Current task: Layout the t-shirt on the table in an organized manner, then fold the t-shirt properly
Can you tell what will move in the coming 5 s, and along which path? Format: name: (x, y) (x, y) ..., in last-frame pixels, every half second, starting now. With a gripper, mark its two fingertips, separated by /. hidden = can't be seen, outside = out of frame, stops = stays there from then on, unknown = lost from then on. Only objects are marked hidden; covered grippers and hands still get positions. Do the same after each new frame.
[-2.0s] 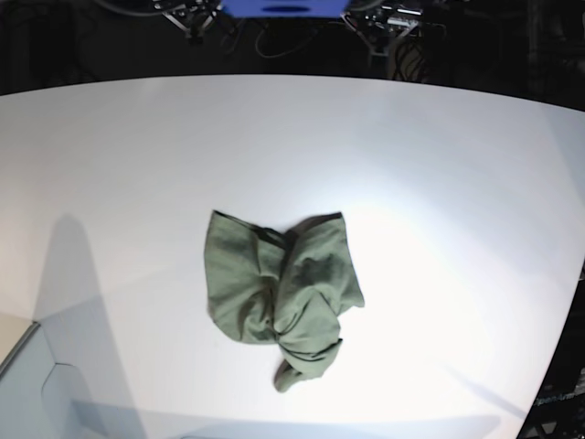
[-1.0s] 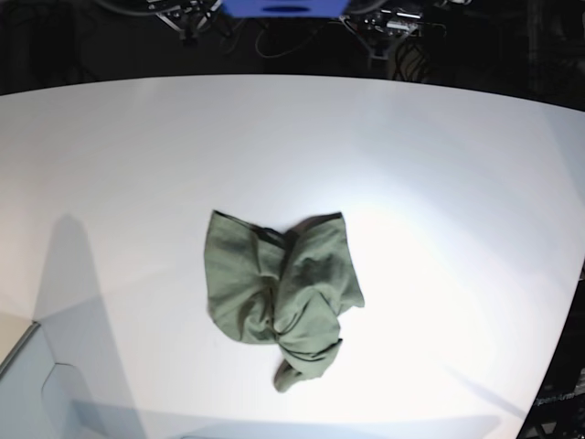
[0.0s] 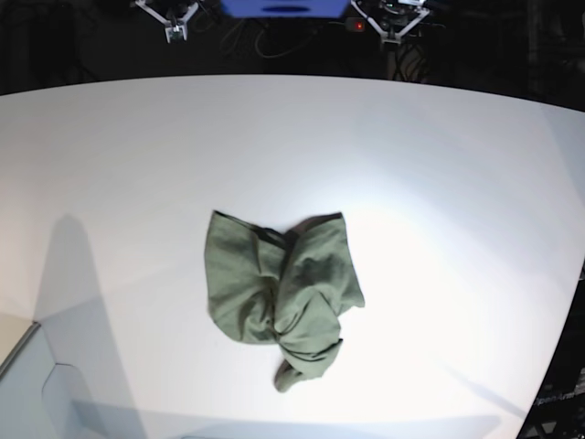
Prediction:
green t-shirt: (282, 289) (282, 289) (282, 289) (282, 289) (282, 289) (281, 287) (276, 282) (279, 283) (285, 299) (292, 322) (297, 288)
robot's left gripper: (379, 22)/(379, 21) (388, 49)/(388, 49) (418, 105)/(418, 105) (427, 154)/(426, 154) (456, 176)/(413, 185) (455, 198)/(413, 207) (376, 215)/(336, 219) (313, 216)/(303, 216) (465, 292)/(463, 292) (509, 347)/(507, 348) (550, 294)/(549, 295)
robot's right gripper: (188, 18)/(188, 18) (182, 24)/(181, 24) (143, 92)/(142, 92) (200, 158)/(199, 158) (255, 228)/(225, 234) (254, 242)/(224, 247) (221, 248)/(219, 249) (219, 239)/(216, 239) (164, 288)/(162, 288) (117, 400)/(115, 399) (94, 351)/(92, 350)

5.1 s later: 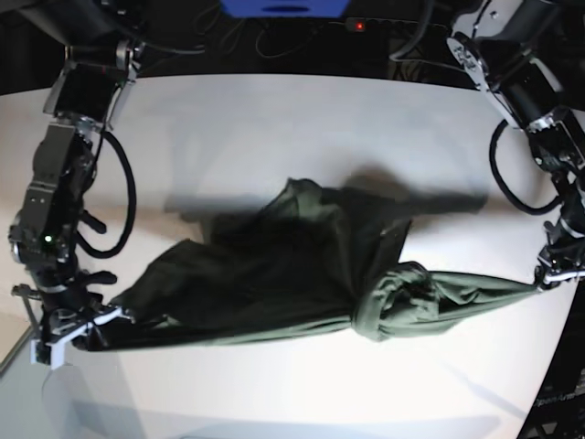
green t-shirt: (298, 282) (80, 256) (73, 274) (206, 367) (361, 369) (338, 351) (359, 379) (354, 368) (324, 367) (320, 365) (331, 368)
robot's left gripper: (553, 284)/(552, 285) outside (571, 273)/(571, 273) (549, 268)/(549, 268) (543, 265)/(536, 286) (410, 267)/(392, 279) (334, 261)/(310, 267) (334, 269)/(305, 272) (393, 274)/(365, 281) (366, 269)/(337, 273) (321, 285)/(290, 282)
robot's right gripper: (80, 346)/(78, 345) (39, 331)/(37, 330) (103, 371)/(101, 371) outside outside outside outside outside outside stops

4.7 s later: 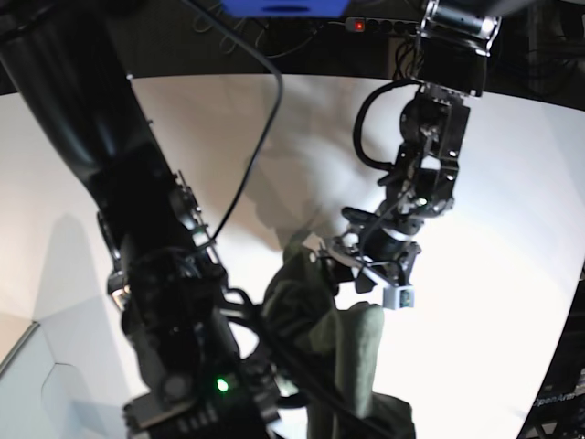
green t-shirt: (325, 362) (335, 371) (339, 377) (336, 380) (331, 378) (344, 374) (336, 363) (313, 340) (354, 327) (382, 342) (368, 339)
robot's left gripper: (353, 292)/(323, 294) (305, 289)/(274, 285) (298, 291)/(267, 286) (290, 293)/(259, 290) (271, 304)/(251, 302) (290, 287)/(289, 287) (323, 264)/(322, 264) (360, 256)/(359, 256) (439, 275)/(439, 275) (518, 274)/(517, 274) (564, 265)/(563, 265)

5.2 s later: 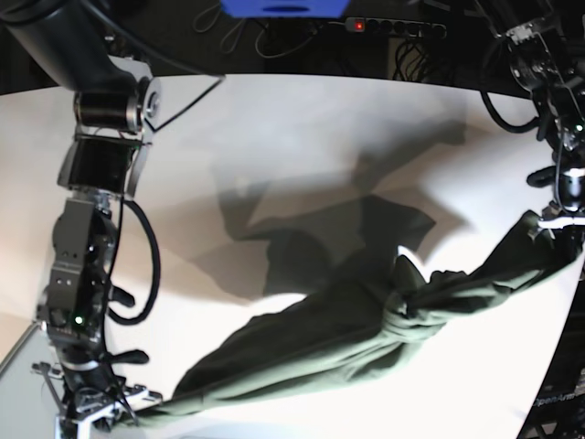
green t-shirt: (355, 331) (402, 261) (491, 206) (460, 230) (438, 244) (434, 244) (441, 234) (439, 229) (439, 229) (438, 228) (432, 230)
robot's left gripper: (571, 261)/(570, 261) outside outside (528, 324)/(528, 324) (458, 385)/(457, 385) (499, 378)/(498, 378) (555, 263)/(554, 263) (550, 216)/(550, 216) (550, 215)/(549, 215) (548, 205)/(547, 205) (548, 203)/(547, 203)
robot's right gripper: (100, 432)/(98, 431) (63, 399)/(62, 399) (83, 357)/(82, 357) (142, 321)/(141, 321) (138, 277)/(137, 277) (282, 222)/(258, 230) (356, 180)/(332, 194) (363, 182)/(340, 196) (371, 205)/(346, 220) (393, 168)/(372, 186) (350, 207)/(348, 208)

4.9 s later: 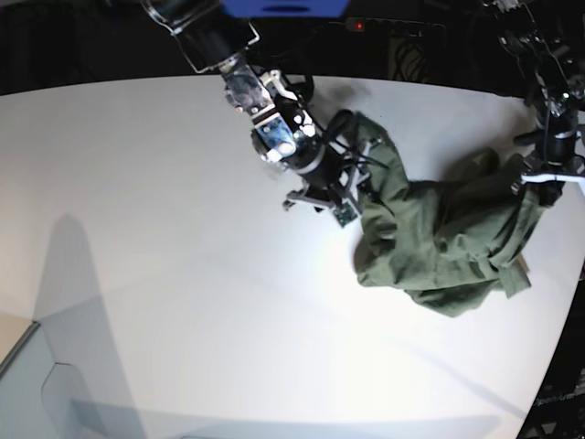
green t-shirt: (437, 227) (411, 245) (395, 247) (391, 246) (391, 246) (393, 244) (393, 244) (393, 244) (393, 244) (380, 261) (332, 329)
robot's left gripper: (548, 205)/(548, 205) outside outside (579, 193)/(579, 193) (583, 183)/(572, 199) (573, 144)/(561, 160) (573, 136)/(563, 151) (573, 135)/(563, 150) (566, 151)/(565, 152) outside (554, 426)/(552, 427)
robot's right gripper: (367, 194)/(352, 204) (256, 293)/(254, 293) (123, 331)/(122, 330) (209, 277)/(206, 277) (271, 218)/(234, 225) (275, 208)/(240, 215) (272, 207)/(237, 215) (266, 207)/(231, 215) (260, 208)/(236, 214) (199, 296)/(197, 296) outside

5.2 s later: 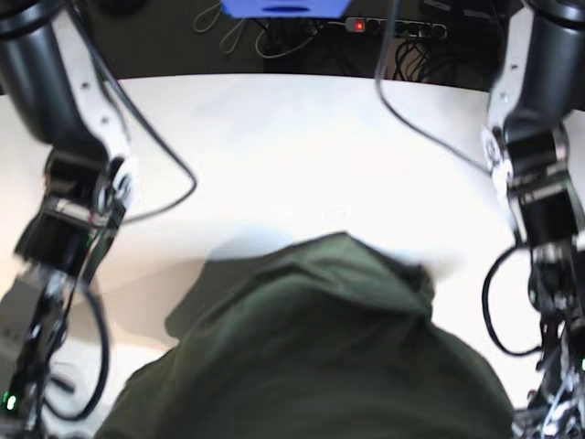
green t-shirt: (306, 366) (210, 421) (270, 352) (296, 305) (302, 289) (314, 268) (323, 251) (324, 241) (324, 234) (328, 227) (334, 214)
robot's left gripper: outside outside (497, 369)/(496, 370) (480, 215)/(479, 216) (491, 195)/(490, 196) (540, 204)/(539, 205) (540, 183)/(539, 183) (532, 152)/(526, 156) (571, 169)/(552, 184) (465, 236)/(465, 236) (480, 194)/(480, 194)
robot's right gripper: outside outside (86, 365)/(84, 364) (129, 233)/(127, 233) (109, 205)/(107, 204) (117, 179)/(114, 179) (110, 165)/(108, 165) (143, 147)/(125, 149) (102, 182)/(83, 182) (138, 230)/(137, 230) (152, 171)/(151, 171)

